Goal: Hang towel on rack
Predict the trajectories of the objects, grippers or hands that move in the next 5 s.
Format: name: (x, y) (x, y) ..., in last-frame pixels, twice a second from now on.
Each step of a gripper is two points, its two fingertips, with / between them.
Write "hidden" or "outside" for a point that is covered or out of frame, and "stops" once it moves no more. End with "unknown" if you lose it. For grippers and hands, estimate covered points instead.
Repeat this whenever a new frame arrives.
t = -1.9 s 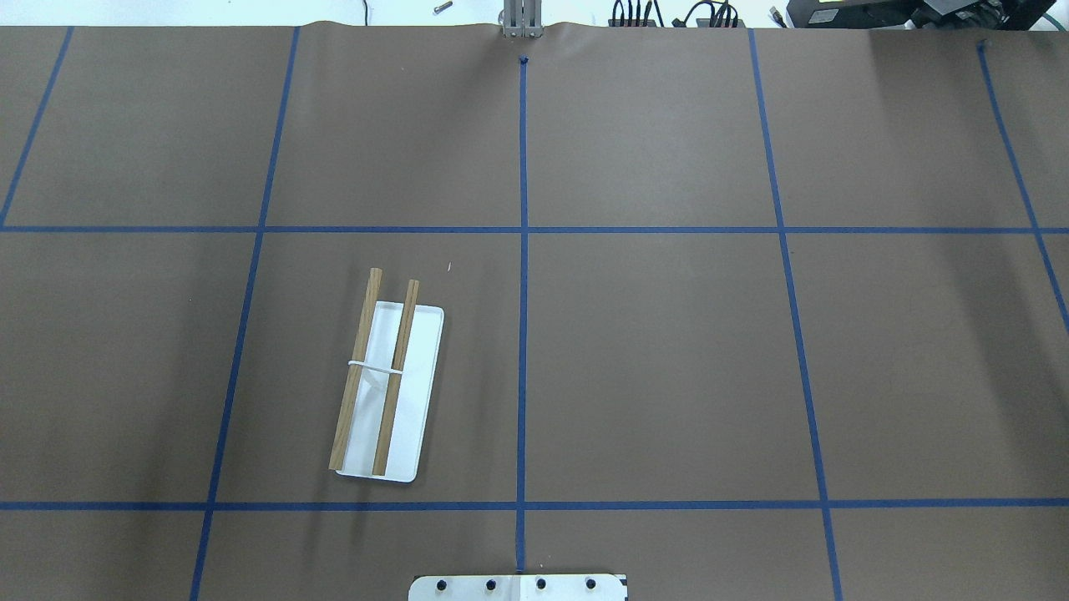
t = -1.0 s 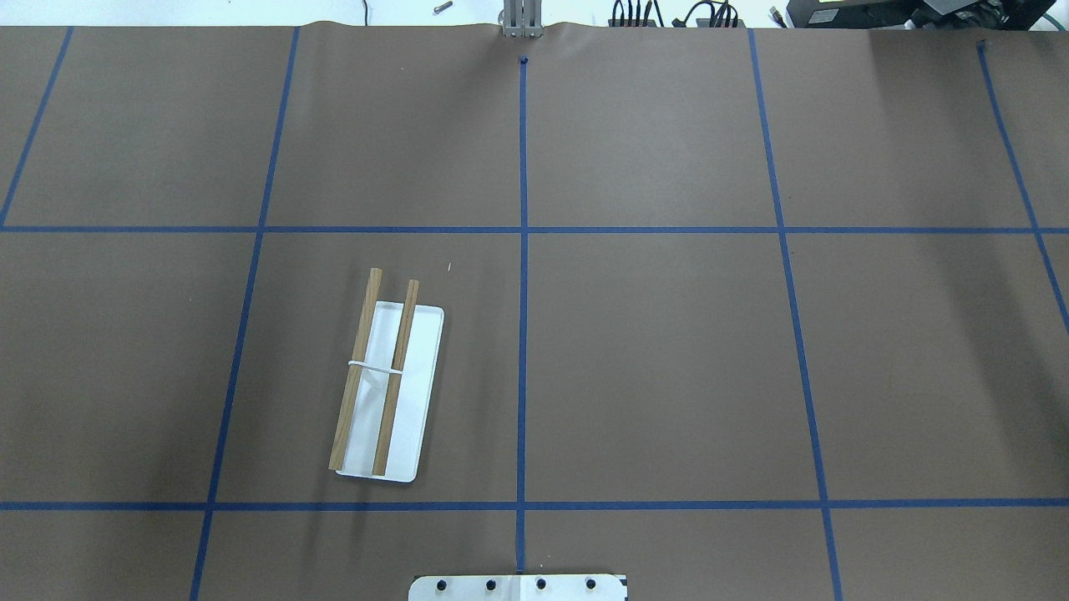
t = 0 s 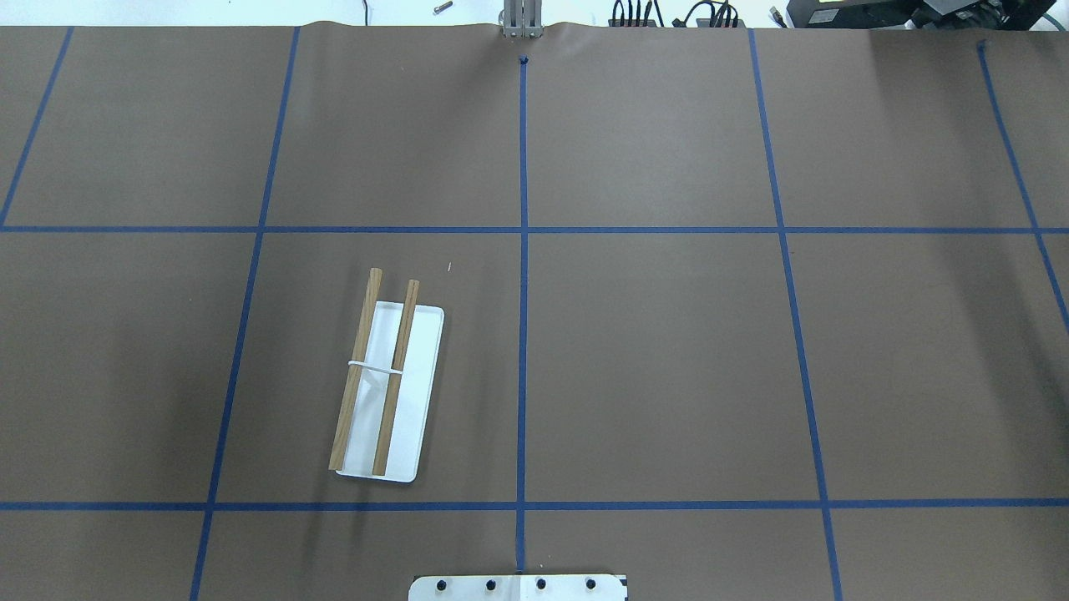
grey and blue towel: hidden hidden hidden hidden hidden hidden hidden (1055, 195) (947, 161) (839, 128) (724, 170)
robot's left gripper: outside outside outside outside outside outside outside outside outside outside/(38, 80) (184, 91)/(229, 86)
robot's right gripper: outside outside outside outside outside outside outside outside (1027, 73)/(1028, 73) (881, 59)/(882, 59) (737, 113)/(738, 113)

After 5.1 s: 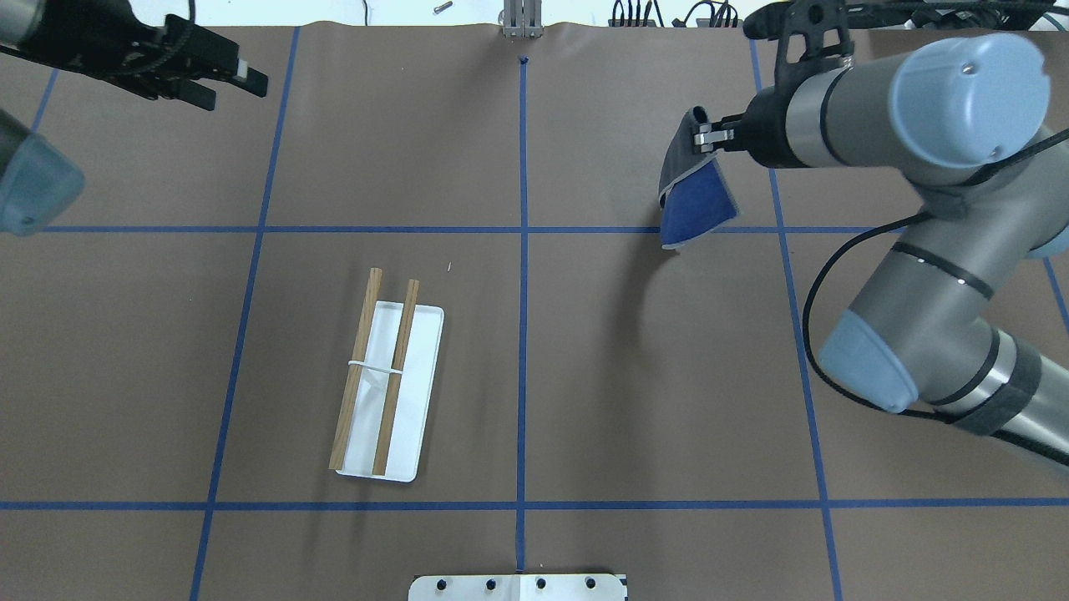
grey and blue towel: (695, 184) (634, 235) (586, 267) hidden hidden hidden hidden hidden hidden hidden hidden
robot's left gripper: (223, 105)/(271, 92) (380, 158)/(438, 125) (431, 178)/(491, 142) (454, 199)/(507, 170) (481, 221)/(518, 202) (487, 226)/(521, 209) (493, 236)/(527, 219) (502, 236)/(522, 226) (509, 235)/(518, 231) (506, 237)/(528, 226) (505, 241)/(533, 226)
robot's right gripper: (708, 135)/(709, 134) (631, 183)/(632, 182) (579, 208)/(580, 207) (544, 240)/(545, 240) (536, 250)/(537, 250) (536, 252)/(537, 252) (534, 250)/(535, 249) (535, 246)/(536, 245) (537, 240)/(538, 239) stops

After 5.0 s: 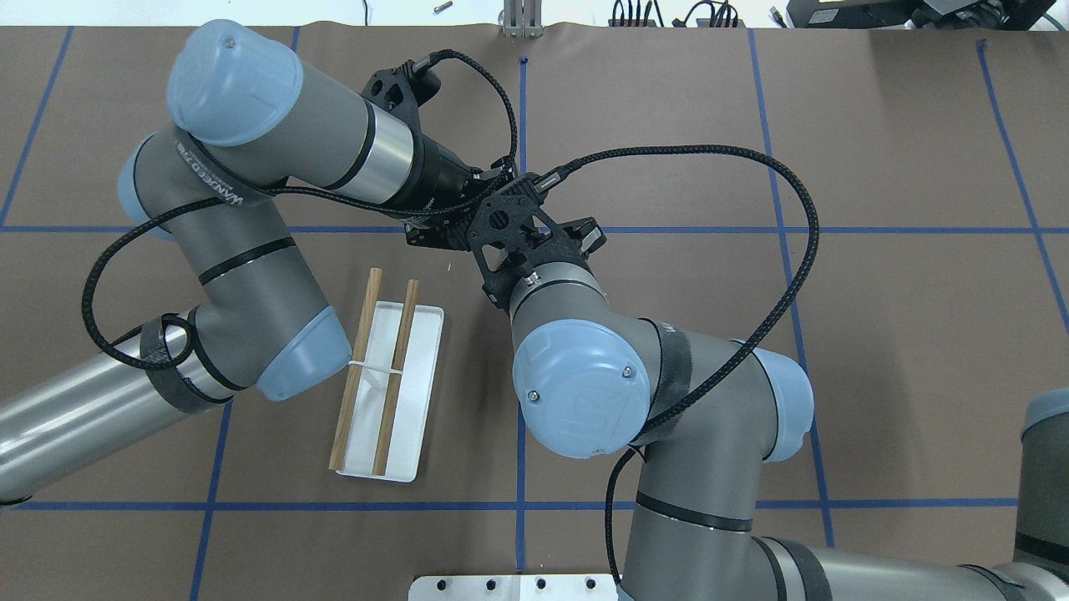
grey and blue towel: hidden hidden hidden hidden hidden (540, 280) (527, 291) (510, 306) (486, 315) (439, 306) (403, 299)
robot's left gripper: (505, 240)/(533, 226) (507, 242)/(532, 229) (520, 237)/(522, 236) (521, 235)/(522, 235) (520, 235)/(521, 235) (519, 235)/(520, 234) (515, 231)/(516, 230) (496, 245)/(497, 245) (455, 280)/(456, 279) (376, 280)/(376, 280) (304, 264)/(304, 264)
robot's right gripper: (538, 237)/(539, 237) (539, 237)/(539, 236) (538, 236)/(539, 236) (538, 234)/(539, 234) (534, 228)/(553, 218) (549, 229)/(598, 201) (614, 182)/(685, 140) (700, 126)/(774, 93) (817, 59)/(891, 41) (923, 30)/(994, 4) (980, 25)/outside

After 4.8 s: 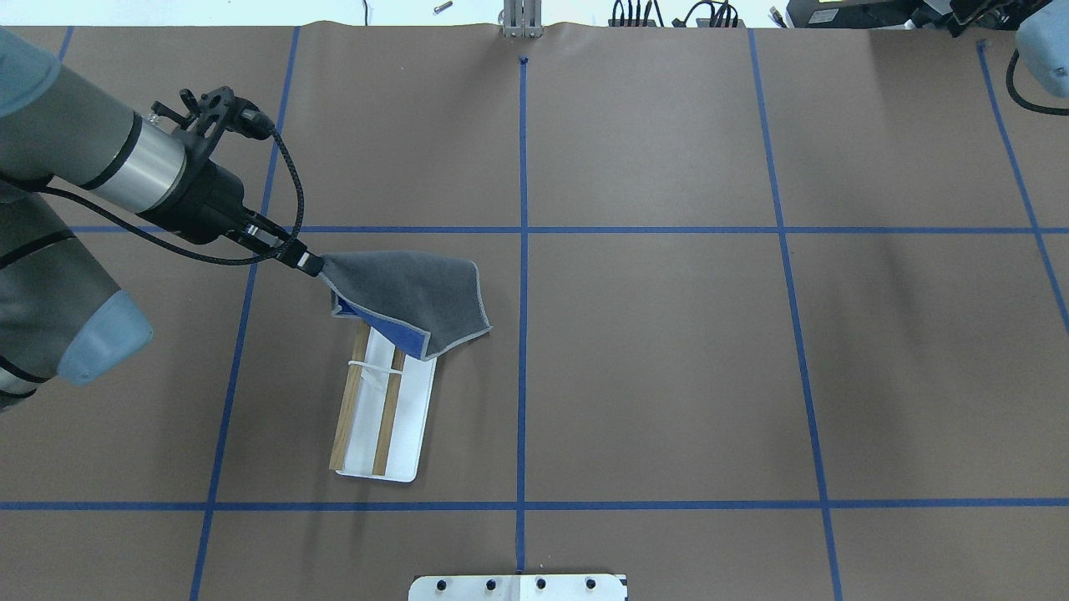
grey and blue towel: (411, 299) (384, 298) (372, 296) (391, 294) (403, 292) stops
robot's left gripper: (321, 269)/(322, 270) (275, 263)/(275, 263) (263, 267)/(274, 274) (227, 233)/(267, 255) (98, 152)/(144, 173) outside outside outside outside outside outside
robot's right gripper: (969, 24)/outside (1010, 28)/outside (1051, 35)/outside outside outside outside outside outside outside outside outside

